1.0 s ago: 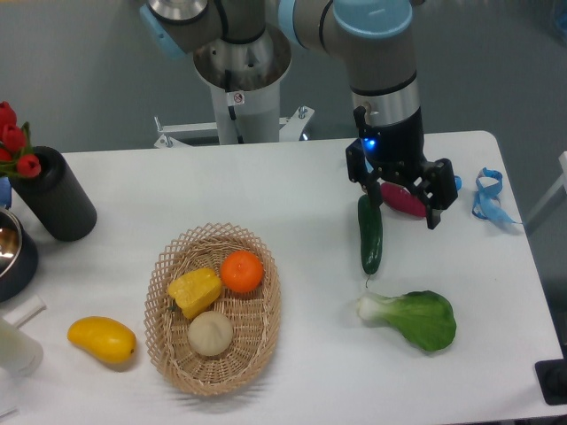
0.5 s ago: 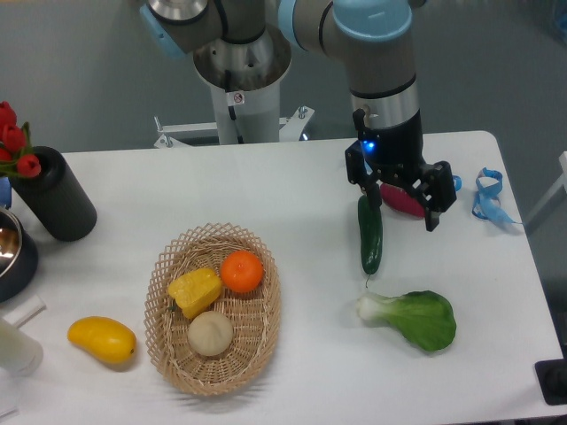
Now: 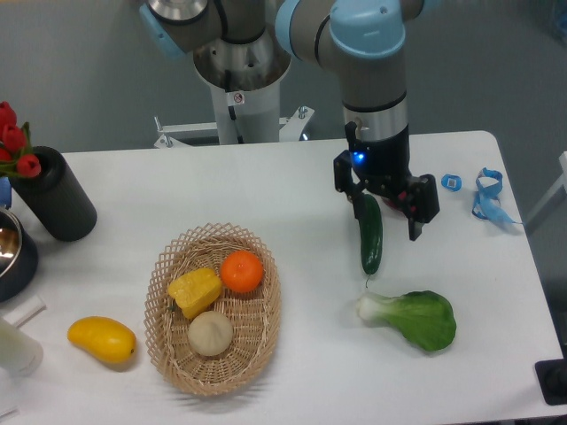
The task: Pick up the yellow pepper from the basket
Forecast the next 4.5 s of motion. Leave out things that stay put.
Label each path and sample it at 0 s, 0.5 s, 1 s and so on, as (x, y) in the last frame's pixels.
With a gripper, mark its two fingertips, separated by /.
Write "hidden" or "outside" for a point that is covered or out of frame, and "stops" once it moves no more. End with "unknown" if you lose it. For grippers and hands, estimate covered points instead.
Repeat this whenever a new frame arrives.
yellow bell pepper: (195, 292) (195, 292) (195, 292) (195, 292) (195, 292) (195, 292) (195, 292) (192, 295) (217, 309) (236, 321)
gripper: (415, 235)/(364, 215) (359, 267)/(307, 249) (279, 279)/(232, 259) (242, 285)/(207, 255) (228, 295)/(195, 263) (218, 302)/(184, 272) (212, 304)/(179, 273) (202, 299)/(189, 287) (212, 314)/(198, 304) (264, 318)/(246, 309)

